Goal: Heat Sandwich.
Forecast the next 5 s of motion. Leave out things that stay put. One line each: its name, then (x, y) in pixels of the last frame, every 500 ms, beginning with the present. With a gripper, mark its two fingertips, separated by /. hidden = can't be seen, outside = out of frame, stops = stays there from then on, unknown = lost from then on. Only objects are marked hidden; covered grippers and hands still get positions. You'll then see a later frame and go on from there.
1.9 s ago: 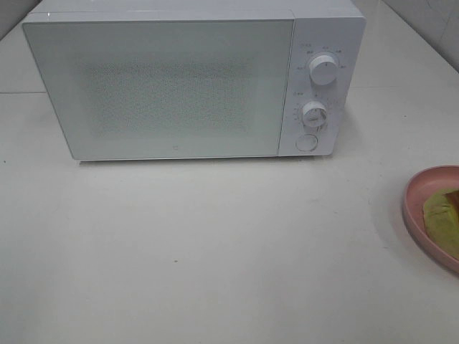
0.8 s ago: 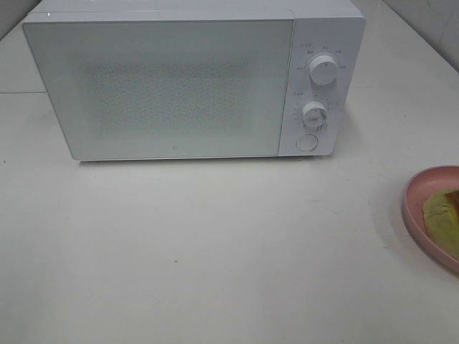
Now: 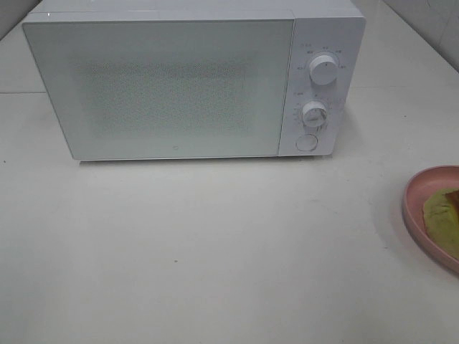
black robot gripper: outside outside outside outside (376, 107)/(383, 106) (349, 125)/(355, 123) (335, 134)/(341, 133) (333, 143)/(338, 141) (341, 156)/(343, 152) (348, 166)/(347, 161) (325, 156)/(324, 151)

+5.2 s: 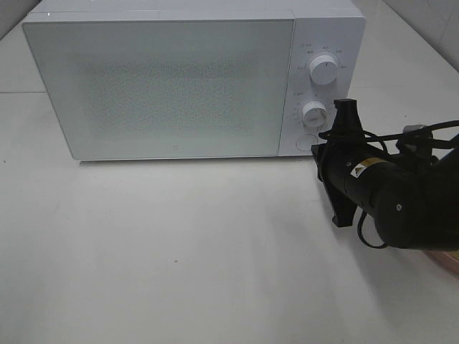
white microwave door: (166, 90) (166, 90) (166, 90) (166, 90) (166, 90) (153, 115) (133, 145) (101, 166) (95, 171) stops
black robot gripper: (316, 152)/(315, 147) (311, 150)/(311, 145) (308, 147)/(308, 143) (307, 146)/(307, 141) (306, 144)/(306, 140) (305, 144)/(305, 140) (304, 145)/(304, 140) (305, 145)/(305, 140) (307, 155)/(309, 151) (309, 168)/(313, 164) (314, 188)/(324, 186)

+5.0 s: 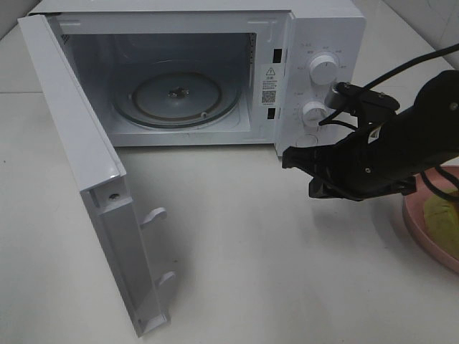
pink plate: (458, 224) (458, 224) (458, 224) (458, 224) (458, 224) (458, 224) (458, 228) (458, 228) (458, 226) (458, 218) (458, 214)
black robot gripper: (314, 188)/(324, 186) (367, 219)/(392, 213) (379, 214)/(420, 200) (379, 222)/(423, 207) (380, 231)/(426, 215) (377, 242)/(425, 224) (410, 236)/(425, 226) (423, 240)/(435, 230) (435, 241)/(444, 231) (440, 235)/(449, 227) (438, 242)/(444, 233)

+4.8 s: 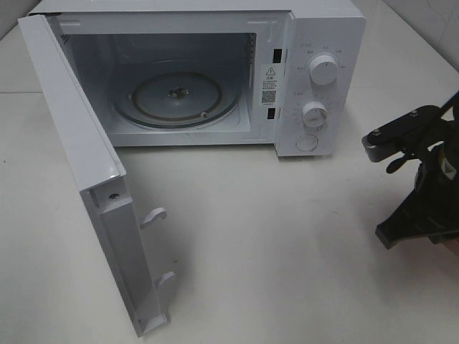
pink plate: (458, 214) (458, 214) (437, 215) (382, 213) (342, 205) (312, 199) (293, 202) (277, 194) (250, 177) (217, 162) (191, 146)
sandwich: hidden hidden (449, 206) (402, 200) (358, 190) (322, 186) (297, 189) (281, 182) (257, 166) (226, 152) (201, 136)
black robot gripper: (442, 238)/(449, 229) (432, 248)/(438, 238) (417, 260)/(421, 250) (388, 262)/(390, 251) (363, 253)/(365, 242) (353, 242)/(352, 231) (352, 236)/(349, 226) (337, 222)/(334, 213) (304, 203)/(301, 194) (266, 185)/(263, 177) (235, 166)/(233, 158)

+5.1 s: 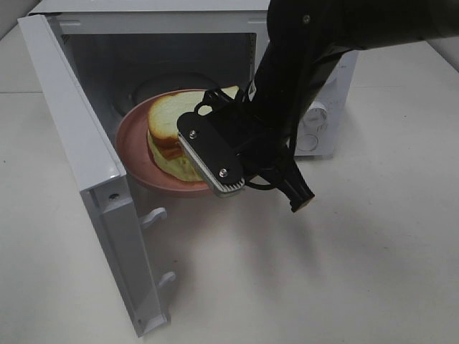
pink plate: (186, 143) (172, 126) (173, 115) (174, 104) (175, 96) (178, 97) stops
sandwich: (196, 133) (183, 118) (183, 107) (183, 96) (184, 88) (186, 88) stops
black robot gripper: (229, 162)/(227, 154) (209, 145)/(207, 137) (204, 135)/(202, 127) (200, 124)/(198, 117) (197, 116)/(195, 110) (197, 118)/(196, 110) (199, 120)/(198, 110) (204, 124)/(203, 107) (209, 129)/(208, 105) (228, 141)/(227, 113) (261, 159)/(264, 128)

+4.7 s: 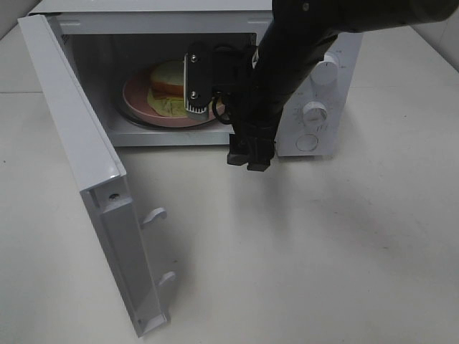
black robot gripper: (238, 146)/(237, 118) (273, 166)/(277, 134) (321, 194)/(335, 157) (387, 234)/(416, 188) outside outside outside outside outside outside outside

